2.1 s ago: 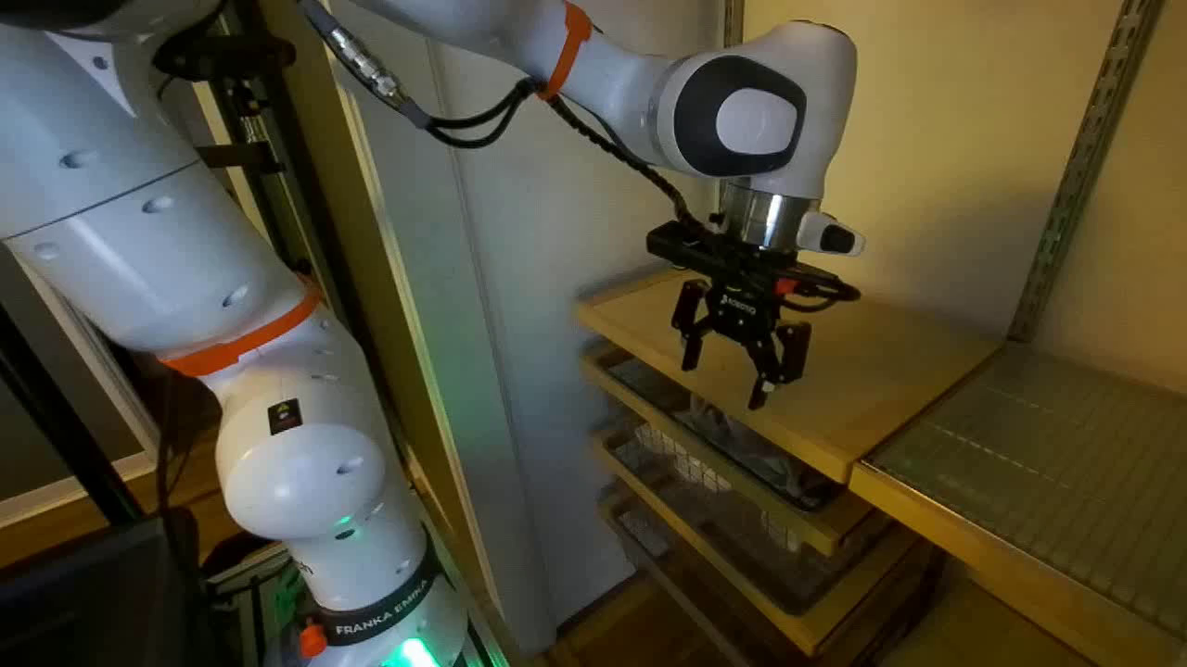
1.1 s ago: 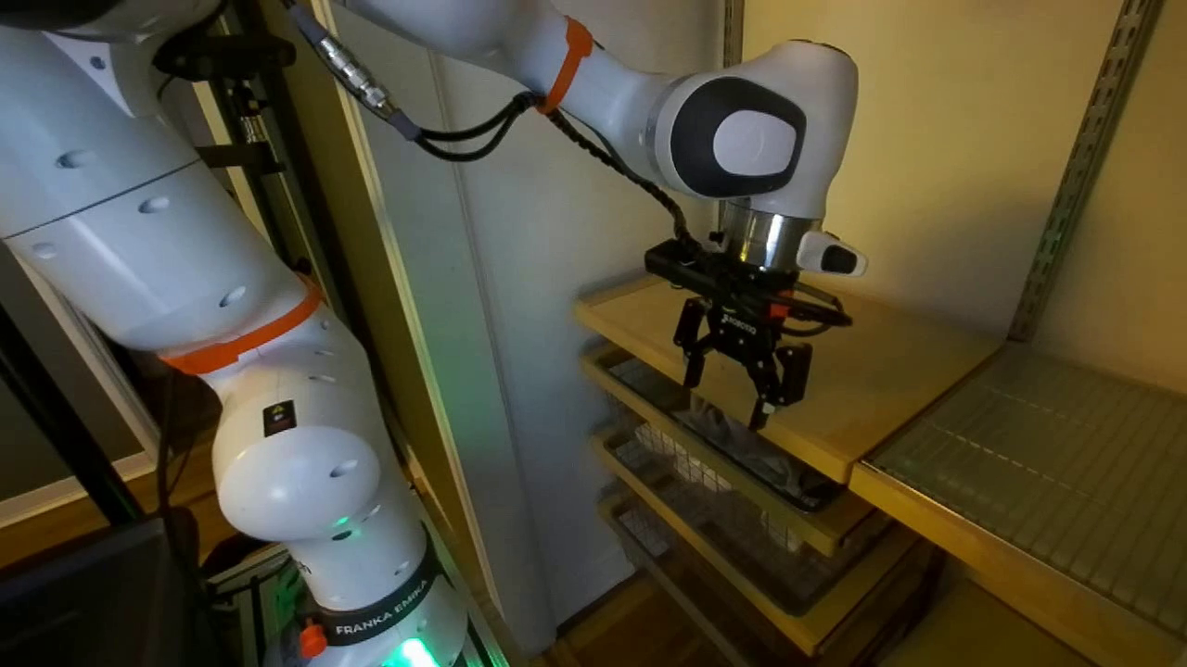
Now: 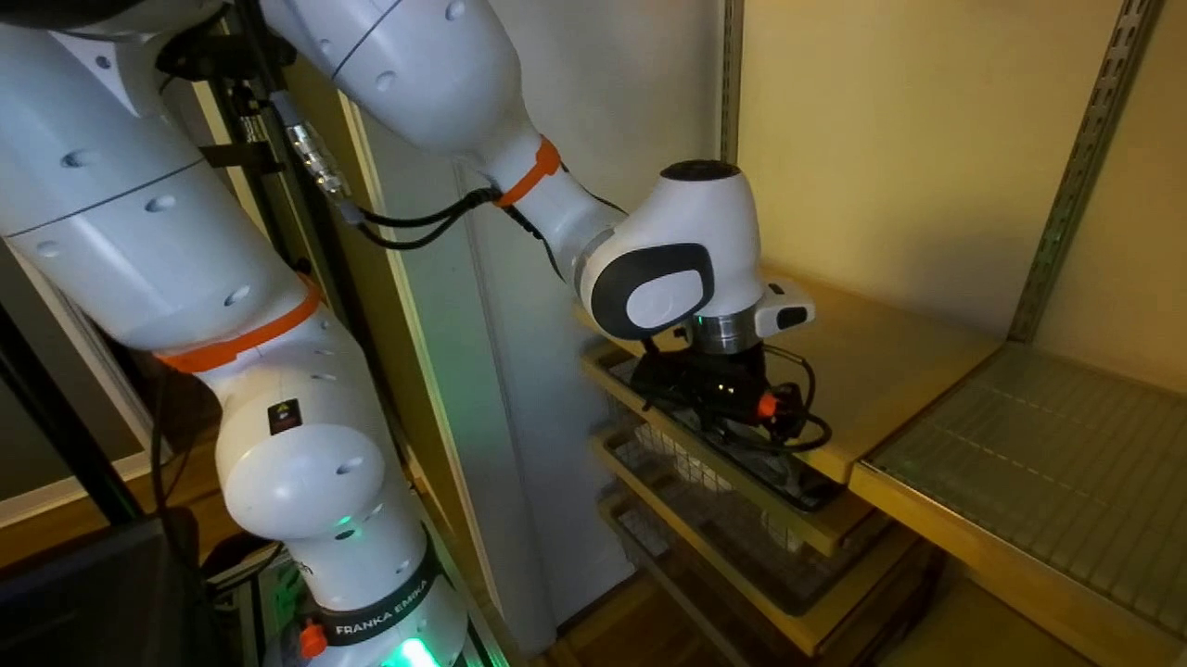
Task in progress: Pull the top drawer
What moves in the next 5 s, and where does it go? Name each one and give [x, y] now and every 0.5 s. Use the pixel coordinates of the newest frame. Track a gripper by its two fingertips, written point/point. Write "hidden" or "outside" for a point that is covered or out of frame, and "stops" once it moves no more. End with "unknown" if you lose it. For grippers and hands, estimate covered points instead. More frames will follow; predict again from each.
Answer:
gripper: [774, 449]/[710, 429] [761, 483]/[701, 454] [756, 507]/[698, 475] [757, 505]/[699, 473] [758, 506]/[703, 475] [759, 496]/[706, 464] [756, 482]/[703, 452] [748, 486]/[696, 454] [749, 494]/[695, 463] [755, 502]/[700, 470] [760, 496]/[707, 463]

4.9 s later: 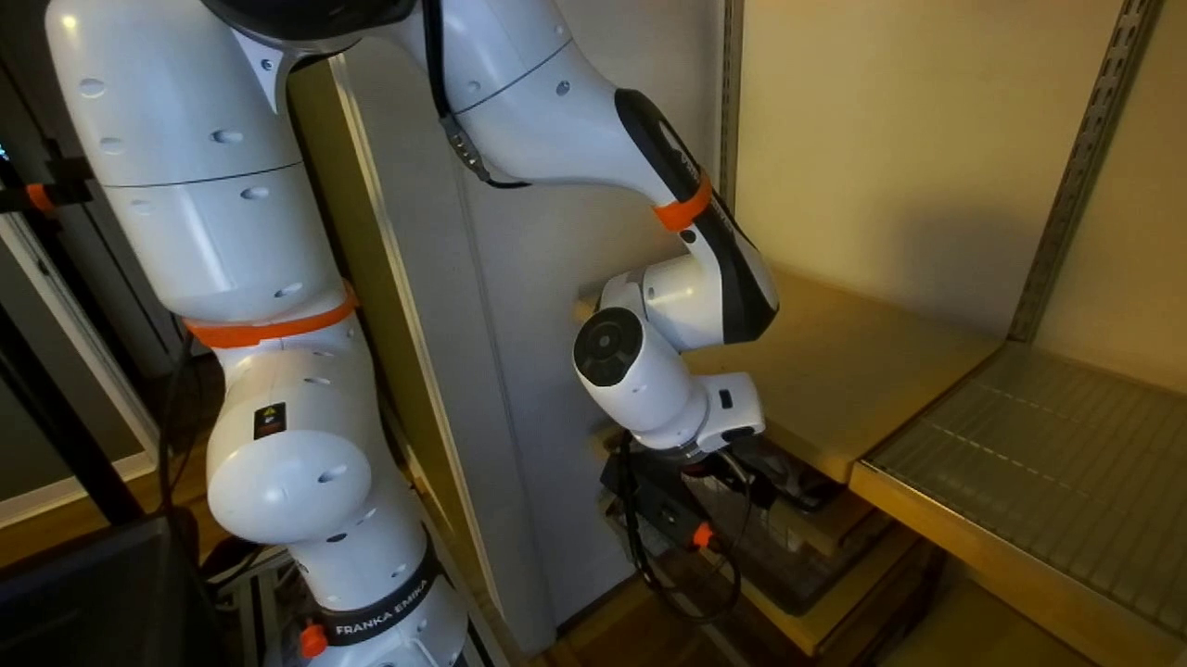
wood-framed wire basket drawer: [753, 430] [753, 430] [753, 430] [753, 430] [753, 430] [753, 430] [742, 438] [712, 459] [681, 482] [651, 504] [651, 504]
gripper: [759, 497]/[705, 465] [760, 495]/[710, 459] [764, 491]/[716, 454] [777, 471]/[727, 436] [789, 470]/[738, 435] [787, 486]/[737, 451] [786, 498]/[735, 464] [754, 551]/[704, 514] [672, 605]/[625, 567] [628, 628]/[585, 583] [632, 609]/[592, 561]

